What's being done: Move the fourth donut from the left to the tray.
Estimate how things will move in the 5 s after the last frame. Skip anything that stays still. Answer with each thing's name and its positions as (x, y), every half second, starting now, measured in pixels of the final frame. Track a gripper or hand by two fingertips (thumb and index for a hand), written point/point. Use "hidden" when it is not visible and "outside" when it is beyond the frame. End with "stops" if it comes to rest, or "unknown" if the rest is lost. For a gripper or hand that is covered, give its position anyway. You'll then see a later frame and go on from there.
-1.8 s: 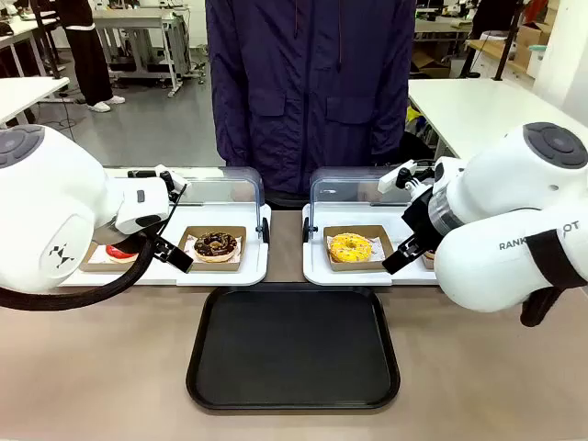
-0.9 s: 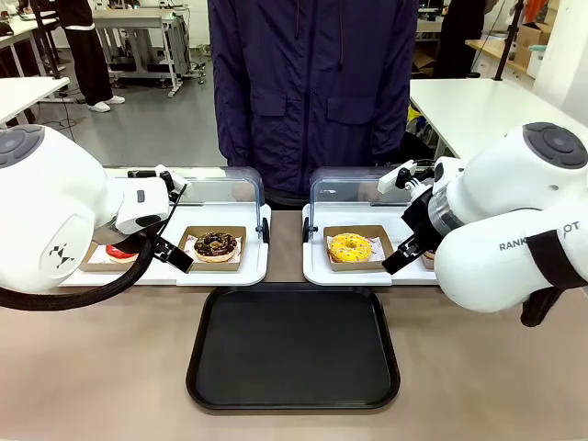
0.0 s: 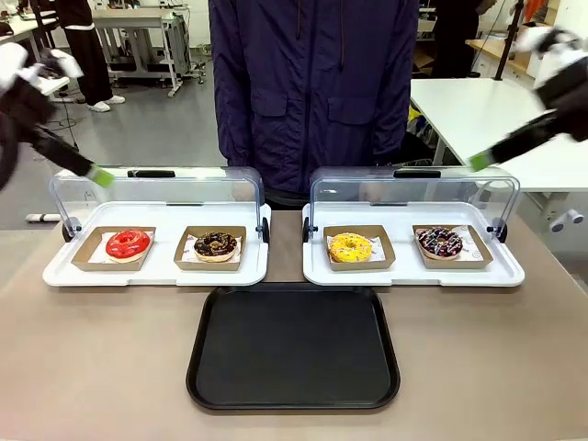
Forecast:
robot's left gripper: (124, 196)/(104, 180) (29, 187)/(33, 173) outside/(1, 181) outside stops
robot's right gripper: (484, 156)/(457, 170) (576, 155)/(574, 169) outside outside stops

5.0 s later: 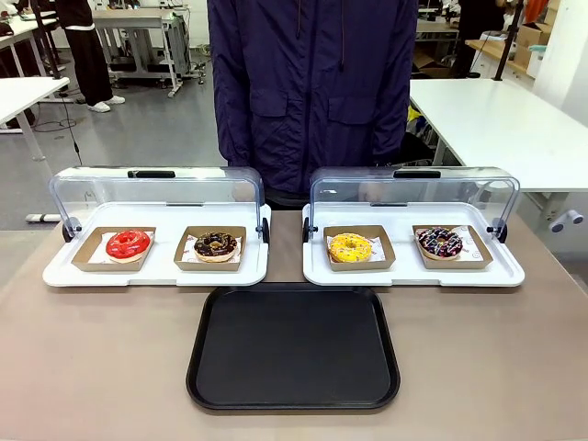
hand on the left: (253, 198)/(246, 207) (253, 198)/(246, 207) (253, 198)/(246, 207) (253, 198)/(246, 207) (253, 198)/(246, 207) (252, 198)/(246, 207) (252, 198)/(245, 207) (251, 198)/(245, 207) (248, 198)/(242, 207) (236, 198)/(230, 207) (223, 198)/(217, 207)
hand on the right: (362, 198)/(370, 206) (362, 198)/(370, 206) (362, 198)/(371, 206) (363, 198)/(371, 206) (363, 198)/(371, 206) (362, 198)/(370, 206) (375, 184)/(381, 195) (442, 132)/(439, 154) (462, 146)/(464, 173) (460, 149)/(462, 175) (459, 150)/(462, 175)

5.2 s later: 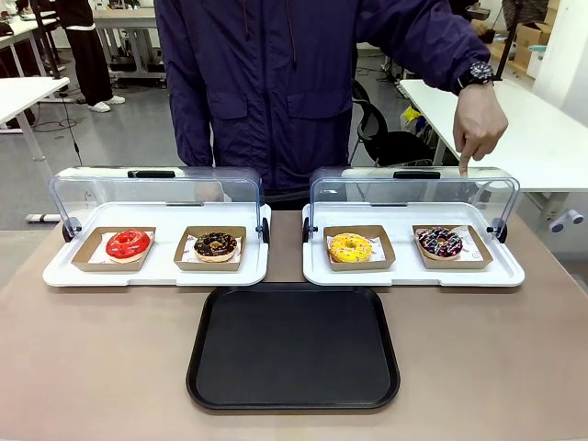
hand on the left: (219, 198)/(212, 207) (232, 198)/(226, 207) (246, 198)/(240, 207) stops
robot's right gripper: outside outside (543, 184)/(552, 209) (512, 226)/(524, 262) (490, 235)/(498, 272) (493, 233)/(500, 270) (480, 240)/(488, 276) (474, 242)/(481, 277) (472, 239)/(479, 273) (470, 242)/(478, 275) (472, 246)/(478, 270)

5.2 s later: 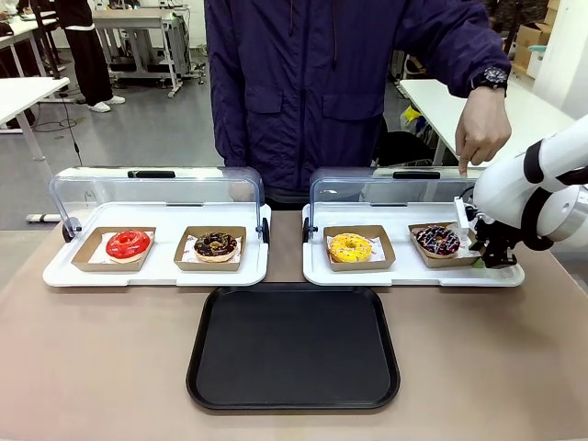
chocolate donut with colorful sprinkles in a paper box: (447, 244) (446, 241) (447, 239) (445, 232) (438, 221) (423, 226) (389, 249) (341, 284) (293, 318) (285, 329) (286, 333)
hand on the right: (459, 153)/(462, 175) (435, 147)/(441, 166) (391, 163)/(397, 176) (358, 196)/(366, 205) (357, 197)/(365, 206) (358, 197)/(366, 206) outside outside outside outside outside
robot's right gripper: (473, 257)/(474, 261) (475, 262)/(476, 264) (476, 263)/(476, 263) (473, 257)/(473, 258) (471, 244)/(471, 245) (460, 248)/(460, 249) (410, 269)/(410, 270) (348, 312)/(348, 313) (318, 352)/(318, 352) (317, 364)/(317, 365) (319, 366)/(319, 367)

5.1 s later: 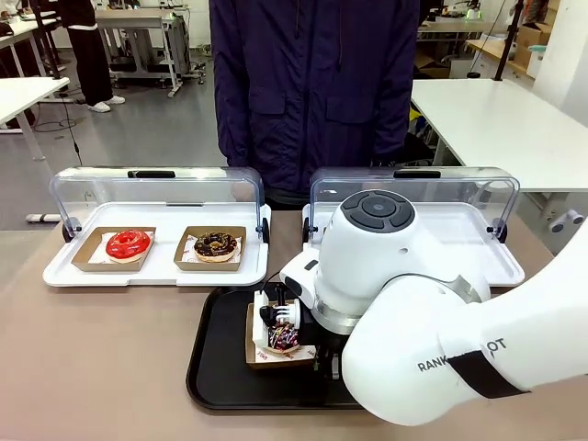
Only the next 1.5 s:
robot's right gripper: (318, 364)/(319, 368) (315, 347)/(317, 377) (319, 318)/(322, 371) (323, 318)/(327, 371)

